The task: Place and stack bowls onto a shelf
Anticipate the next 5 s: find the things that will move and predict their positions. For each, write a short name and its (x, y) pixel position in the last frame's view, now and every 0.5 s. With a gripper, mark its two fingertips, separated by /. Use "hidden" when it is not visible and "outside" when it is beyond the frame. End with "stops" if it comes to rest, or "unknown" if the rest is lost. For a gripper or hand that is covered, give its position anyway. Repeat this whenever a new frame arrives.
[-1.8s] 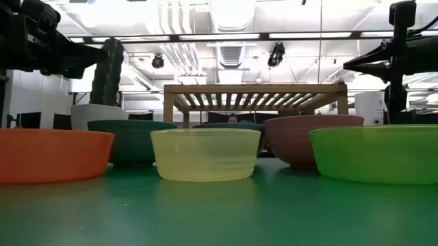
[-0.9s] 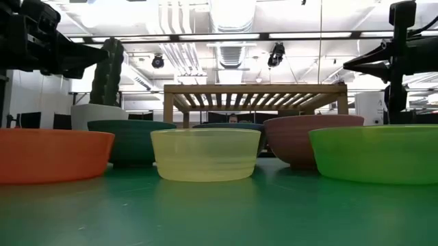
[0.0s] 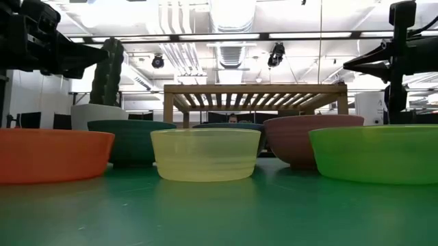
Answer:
robot's left gripper: (106, 54)/(106, 54) (106, 54)/(106, 54) (100, 13)/(100, 13) (97, 4)/(97, 4) (96, 2)/(96, 2) (96, 2)/(96, 2) outside stops
robot's right gripper: (342, 79)/(342, 79) (341, 67)/(341, 67) (341, 66)/(341, 66) (348, 31)/(348, 32) outside (389, 25)/(389, 25) (341, 77)/(341, 77) (329, 40)/(329, 40) (353, 74)/(353, 74) (354, 95)/(354, 95) (327, 94)/(327, 94)

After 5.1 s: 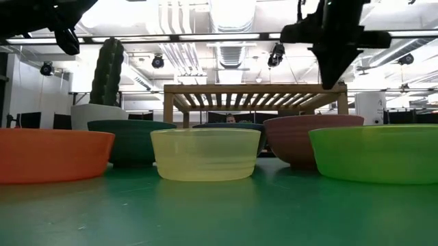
pink ribbed bowl: (313, 141) (313, 141) (313, 141) (313, 141) (317, 131) (295, 65) (273, 38) (278, 63) (281, 73) stops
robot's right gripper: (323, 94)/(323, 94) (327, 99)/(327, 99) (327, 107)/(339, 105) (332, 141)/(344, 138) (337, 138)/(337, 138) (320, 70)/(320, 70) (282, 46)/(282, 46) (299, 72)/(299, 72) (300, 82)/(300, 82) (298, 82)/(302, 83) (292, 65)/(302, 68)

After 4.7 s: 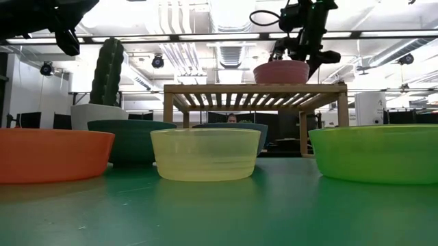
translucent yellow bowl: (205, 154) (205, 154) (205, 154) (205, 154) (205, 154) (205, 154) (206, 153) (200, 123) (162, 23) (173, 29) (195, 51)
robot's right gripper: (296, 81)/(304, 83) (291, 44)/(301, 49) (278, 3)/(289, 13) (240, 22)/(256, 36) (222, 86)/(241, 95) (229, 143)/(243, 144) (234, 155)/(236, 155) (229, 119)/(229, 119) (183, 46)/(183, 46) (191, 37)/(191, 37) (218, 63)/(218, 63)

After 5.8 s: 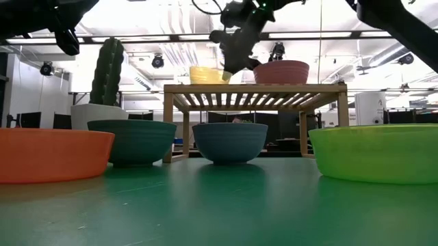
robot's left gripper: outside outside outside outside outside outside outside outside outside (162, 33)/(162, 33) (141, 92)/(141, 91)
robot's right gripper: (224, 80)/(224, 80) (219, 81)/(220, 81) (218, 71)/(222, 73) (203, 59)/(203, 59) (213, 80)/(213, 80) (226, 83)/(226, 83) (225, 61)/(225, 61) (241, 25)/(241, 25) (288, 18)/(288, 18) (318, 24)/(318, 24) (324, 26)/(323, 26)

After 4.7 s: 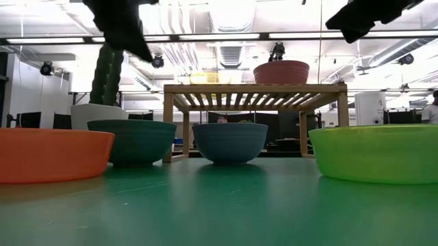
dark green ribbed bowl: (132, 143) (132, 143) (132, 143) (132, 141) (160, 73) (211, 24) (247, 15) (265, 25) (272, 32) (271, 37) (269, 42)
robot's left gripper: (151, 64)/(151, 64) (141, 107)/(139, 106) (138, 137)/(134, 140) (129, 139)/(129, 139) (154, 54)/(154, 54) (217, 16)/(217, 16) (254, 6)/(254, 6) (271, 24)/(271, 24) (279, 32)/(279, 32) stops
robot's right gripper: (323, 28)/(323, 28) (325, 25)/(325, 25) (325, 25)/(325, 25) (325, 25)/(325, 25) (325, 25)/(325, 25) (327, 23)/(327, 23) (332, 20)/(332, 20) stops

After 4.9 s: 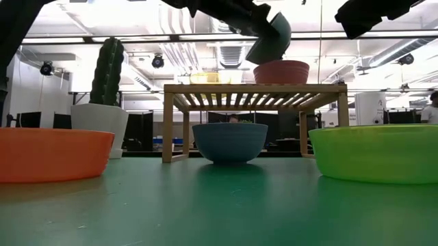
dark green ribbed bowl: (270, 40) (268, 48) (289, 66) (286, 67) stops
blue ribbed bowl: (230, 143) (230, 143) (230, 143) (230, 143) (230, 143) (230, 143) (230, 143) (230, 143) (231, 139) (231, 134) (232, 131)
robot's left gripper: (277, 32)/(278, 33) (275, 33)/(277, 33) (275, 30)/(279, 30) (263, 27)/(266, 26) (221, 22)/(221, 18) (178, 22)/(176, 17) (167, 26)/(168, 22) (151, 24)/(153, 21) stops
robot's right gripper: (333, 21)/(333, 21) (333, 21)/(333, 21) (333, 21)/(333, 21) (333, 23)/(333, 23) (326, 30)/(326, 30) (298, 29)/(298, 29) (255, 44)/(255, 45) (231, 87)/(233, 86) (230, 134)/(231, 128) (230, 143)/(230, 143) (226, 78)/(226, 78)

